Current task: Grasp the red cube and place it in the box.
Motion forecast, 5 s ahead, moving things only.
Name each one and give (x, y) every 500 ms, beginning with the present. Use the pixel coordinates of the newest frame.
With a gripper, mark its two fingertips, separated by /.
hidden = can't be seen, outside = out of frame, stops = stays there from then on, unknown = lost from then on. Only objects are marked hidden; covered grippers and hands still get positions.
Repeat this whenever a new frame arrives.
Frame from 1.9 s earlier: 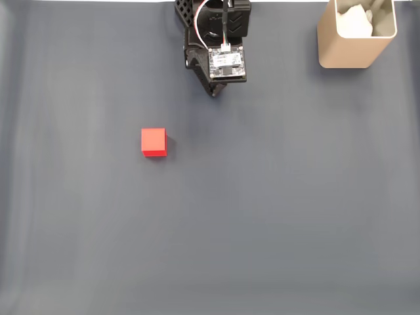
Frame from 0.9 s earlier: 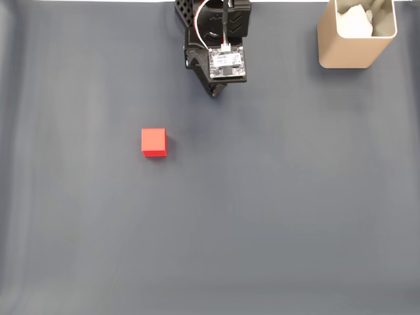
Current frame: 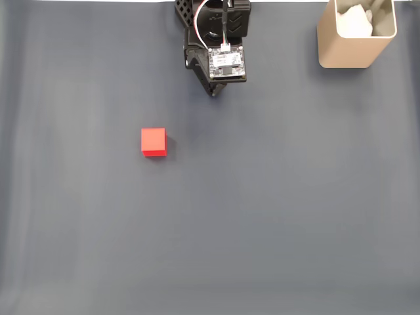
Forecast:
black robot gripper: (212, 96)/(216, 96) (212, 96)/(216, 96) (213, 96)/(217, 96) (211, 99)/(215, 100) (210, 112)/(215, 113) (209, 108)/(213, 110) (196, 110)/(206, 112) (166, 118)/(192, 121) (136, 127)/(177, 130) (130, 133)/(179, 142) (127, 132)/(182, 140)

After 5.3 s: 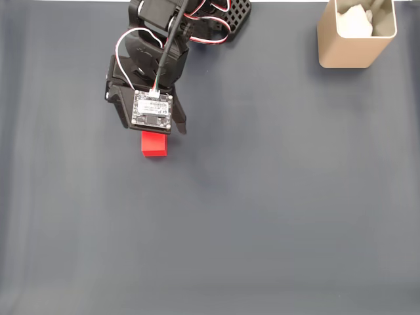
red cube: (154, 142) (154, 142) (154, 142) (154, 142) (154, 142) hidden hidden hidden hidden (158, 133) (170, 129)
black robot gripper: (127, 128)/(184, 134) (126, 131)/(192, 135) (134, 135)/(200, 137) (137, 141)/(203, 141) (135, 145)/(201, 147) (135, 147)/(199, 150) (137, 146)/(188, 149) (139, 145)/(177, 147) (140, 144)/(166, 146) (143, 138)/(169, 140) (156, 132)/(184, 133)

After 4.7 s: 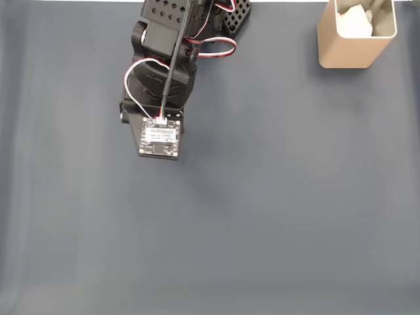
red cube: (158, 133) (178, 127) (222, 111) (276, 82) (310, 55) (333, 34) (352, 19) (368, 7) (373, 4) (380, 1) (375, 0)
black robot gripper: (145, 135)/(171, 137) (163, 130)/(192, 131) (207, 119)/(235, 111) (261, 96)/(289, 76) (306, 69)/(319, 47) (335, 47)/(336, 26) (357, 32)/(352, 11) (375, 19)/(366, 0) (380, 16)/(370, 0) (387, 10)/(377, 0) (381, 8)/(372, 0)

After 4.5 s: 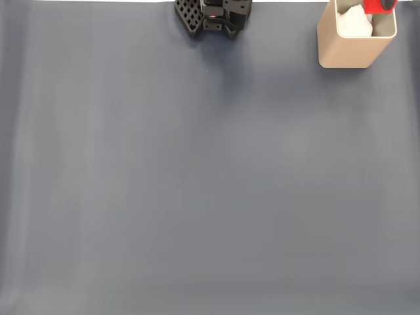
red cube: (380, 1) (375, 0) (370, 0) (364, 5) (358, 17) (352, 30) (350, 34) hidden (350, 34) stops
black robot gripper: (387, 10)/(377, 0) (381, 8)/(372, 0) (376, 6)/(367, 0) (373, 6)/(363, 0) (374, 8)/(362, 0) (375, 10)/(361, 0) (377, 22)/(365, 0) (355, 72)/(358, 66) (303, 118)/(306, 116) (240, 124)/(246, 124) (188, 126)/(195, 127)

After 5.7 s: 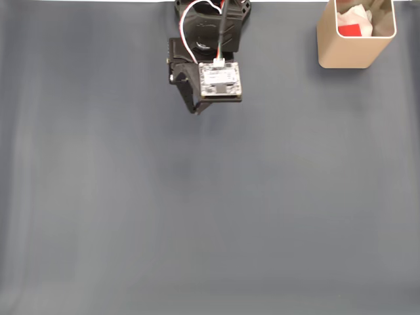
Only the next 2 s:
black robot gripper: (192, 113)/(198, 114) (201, 109)/(207, 110) (206, 106)/(210, 107) (211, 100)/(215, 100) (211, 94)/(215, 95)

